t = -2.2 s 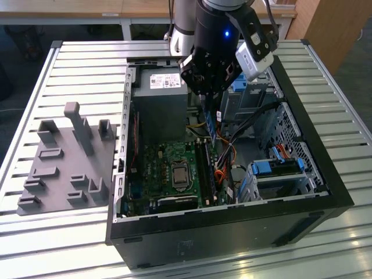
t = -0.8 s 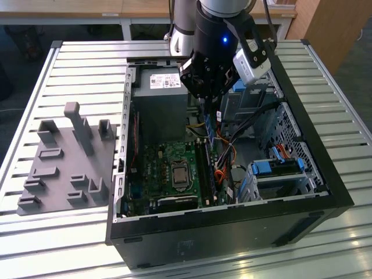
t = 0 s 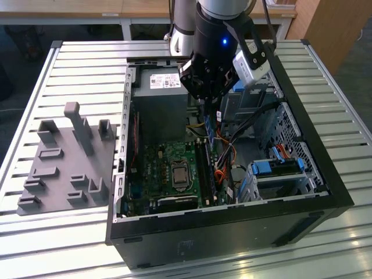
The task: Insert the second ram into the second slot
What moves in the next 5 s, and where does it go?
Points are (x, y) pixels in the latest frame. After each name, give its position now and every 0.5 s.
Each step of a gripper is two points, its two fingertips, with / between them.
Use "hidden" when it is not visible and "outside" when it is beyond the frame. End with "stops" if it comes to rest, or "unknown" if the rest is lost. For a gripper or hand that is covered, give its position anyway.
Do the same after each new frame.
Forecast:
blue RAM stick: (208, 126) (208, 127) (208, 128) (207, 129) (207, 130) (207, 132) (207, 133) (206, 135) (206, 137) stops
gripper: (206, 127)/(205, 127) (206, 128)/(205, 128) (205, 129)/(205, 129) (205, 130)/(204, 130) (205, 132)/(204, 132) (205, 133)/(204, 133) (204, 134)/(204, 134) (204, 136)/(203, 136) (203, 138)/(203, 138) stops

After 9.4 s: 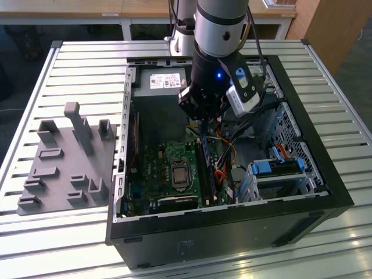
blue RAM stick: (205, 144) (204, 144) (204, 145) (204, 145) (204, 146) (203, 146) (203, 146) (203, 147) (203, 149) (202, 151) (202, 153)
gripper: (202, 145)/(202, 145) (202, 146)/(201, 146) (201, 147)/(201, 147) (201, 147)/(200, 147) (201, 148)/(200, 148) (201, 148)/(200, 148) (201, 148)/(200, 148) (201, 149)/(200, 149) (200, 150)/(200, 150) (200, 152)/(199, 152) (200, 156)/(199, 156)

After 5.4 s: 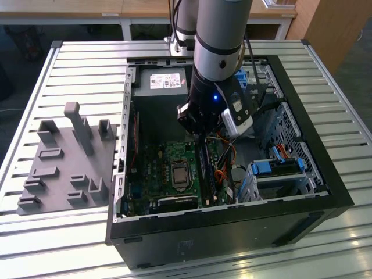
blue RAM stick: (202, 155) (202, 157) (202, 160) (202, 162) (202, 163) (202, 163) (202, 164) (202, 166) stops
gripper: (200, 157)/(199, 158) (199, 160)/(198, 160) (199, 164)/(198, 164) (199, 166)/(198, 166) (199, 167)/(199, 167) (199, 168)/(198, 168) (199, 168)/(198, 168) (199, 171)/(198, 171) (201, 173)/(200, 173) stops

